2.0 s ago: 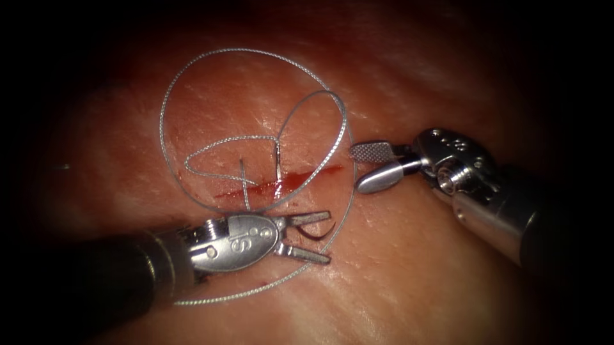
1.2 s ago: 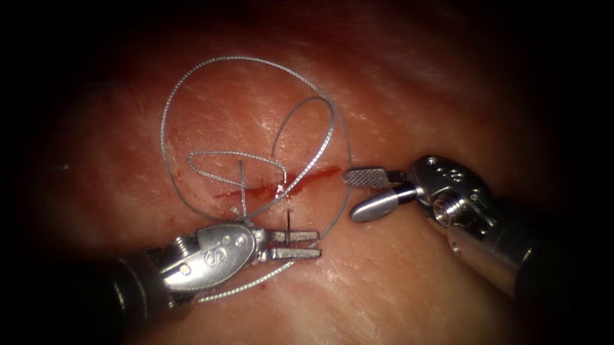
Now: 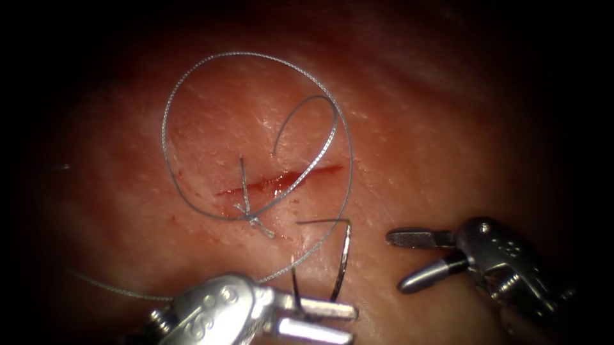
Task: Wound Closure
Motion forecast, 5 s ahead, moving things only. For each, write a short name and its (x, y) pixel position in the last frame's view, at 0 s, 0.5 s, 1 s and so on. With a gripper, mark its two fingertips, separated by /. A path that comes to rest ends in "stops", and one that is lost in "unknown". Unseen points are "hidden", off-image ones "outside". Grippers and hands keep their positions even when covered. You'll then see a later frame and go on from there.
curved suture needle: (326, 287) (192, 169) (197, 171) (207, 181) (217, 192) (125, 43) (127, 50) (144, 81) (168, 123) (134, 85) (125, 79)
grey braided suture thread: (245, 182) (240, 173) (245, 178) (251, 184) (257, 190) (243, 163) (243, 163) (251, 170) (267, 201) (226, 197) (222, 194)
left gripper: (358, 312)/(353, 339) (219, 179)/(217, 212) (224, 184)/(223, 214) (234, 197)/(234, 226) (245, 210)/(245, 238) (114, 69)/(117, 92) (120, 77)/(123, 103) (149, 94)/(153, 120) (183, 138)/(186, 164) (136, 103)/(139, 128) (126, 93)/(130, 118)
right gripper: (387, 237)/(399, 288) (291, 211)/(283, 269) (305, 252)/(300, 291) (322, 296)/(320, 318) (339, 341)/(341, 344) (326, 234)/(313, 301) (299, 197)/(284, 251) (313, 242)/(310, 253) outside outside (350, 213)/(331, 274)

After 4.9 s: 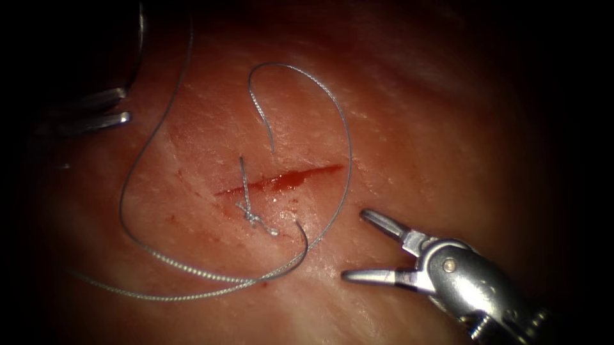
curved suture needle: (125, 79) (127, 81) (132, 87) (145, 101) (150, 106) (126, 93) (117, 92) (127, 100) (139, 106) (152, 112) (152, 113)
grey braided suture thread: (222, 194) (221, 193) (224, 192) (239, 204) (236, 220) (229, 220) (227, 218) (229, 220) (233, 222) (236, 224) (245, 221)
left gripper: (126, 92)/(129, 117) (129, 96)/(133, 120) (134, 102)/(139, 126) (150, 121)/(154, 146) (155, 127)/(158, 152) (123, 112)/(127, 135) (116, 108)/(118, 131) (129, 115)/(132, 139) (142, 123)/(146, 146) (155, 130)/(159, 153) (153, 131)/(157, 154)
right gripper: (362, 213)/(342, 276) (310, 210)/(294, 264) (293, 219)/(282, 252) (321, 283)/(319, 292) outside (399, 269)/(379, 341) (365, 225)/(345, 287) (336, 211)/(320, 256) (325, 236)/(315, 264) (315, 261)/(311, 272) outside

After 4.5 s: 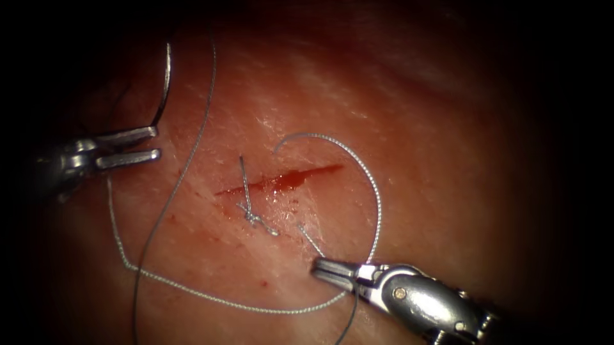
grey braided suture thread: (236, 224) (245, 221) (254, 218) (264, 217) (277, 216) (295, 215) (312, 214) (317, 220) stops
left gripper: (155, 130)/(159, 153) (153, 131)/(157, 154) (151, 131)/(154, 154) (148, 129)/(152, 152) (147, 128)/(150, 150) (147, 128)/(150, 150) (147, 128)/(150, 150) (144, 127)/(147, 149) (147, 127)/(150, 150) stops
right gripper: (315, 261)/(311, 272) outside outside outside (512, 299)/(512, 314) (505, 269)/(506, 307) (497, 239)/(500, 300) outside (491, 205)/(507, 275) (336, 183)/(332, 250) (296, 217)/(290, 271)

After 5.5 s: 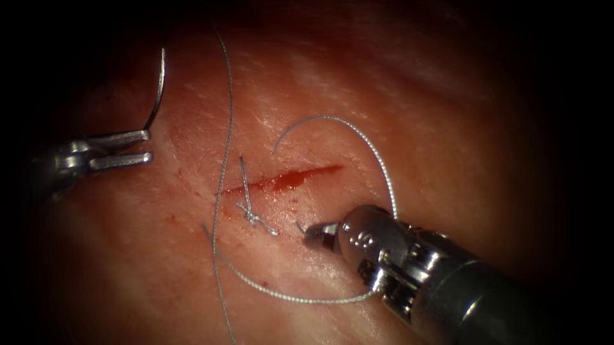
grey braided suture thread: (317, 223) (319, 223) (296, 220) (291, 200) (276, 171) (288, 177) (293, 179) (291, 179) (294, 179) (294, 184) (293, 186)
right gripper: (305, 231)/(304, 241) (319, 245)/(318, 255) (350, 312)/(348, 322) (384, 344)/(383, 344) outside (458, 236)/(443, 303) (385, 220)/(370, 283) (328, 217)/(310, 274) (328, 238)/(319, 266) (338, 271)/(335, 280) (342, 289)/(340, 299)

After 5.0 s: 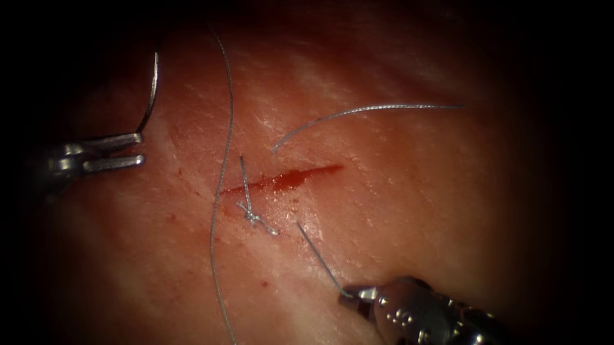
curved suture needle: (145, 121) (128, 118) (83, 107) hidden hidden hidden hidden (115, 117) hidden hidden hidden
grey braided suture thread: (293, 186) (276, 173) (274, 179) (272, 188) (269, 189) (263, 192) (267, 192) (278, 190) stops
left gripper: (142, 138)/(144, 160) (123, 135)/(126, 156) (70, 132)/(71, 152) outside outside outside (80, 121)/(85, 139) (122, 130)/(127, 149) outside outside (166, 122)/(188, 248)
right gripper: (342, 289)/(340, 299) (350, 303)/(347, 312) (357, 280)/(343, 338) (363, 269)/(346, 329) (356, 268)/(352, 278) (373, 298)/(369, 308) (374, 270)/(357, 333) (383, 266)/(364, 333) (386, 266)/(367, 333) (390, 258)/(369, 329) (396, 238)/(372, 320)

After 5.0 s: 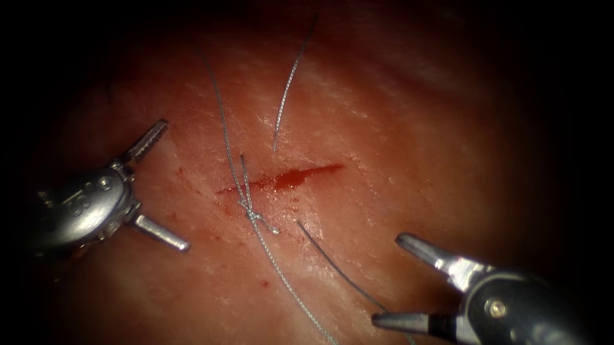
grey braided suture thread: (279, 192) (279, 192) (279, 192) (273, 192) (267, 193) (259, 194) (266, 196) (269, 196) (267, 196) (266, 196) (272, 195)
left gripper: (166, 122)/(188, 248) (271, 191)/(276, 307) (399, 270)/(391, 344) (366, 269)/(359, 322) (333, 268)/(327, 298) (297, 256)/(292, 269) (295, 209)/(291, 223) (291, 197)/(288, 211) (287, 205)/(284, 219) (264, 127)/(251, 258) (273, 156)/(277, 305)
right gripper: (396, 238)/(372, 320) (440, 224)/(416, 306) (520, 193)/(493, 262) (473, 177)/(454, 244) (426, 160)/(415, 227) (374, 156)/(369, 222) (312, 194)/(310, 259) (269, 202)/(257, 268) (245, 219)/(239, 247) (246, 213)/(243, 223) (260, 178)/(259, 188)

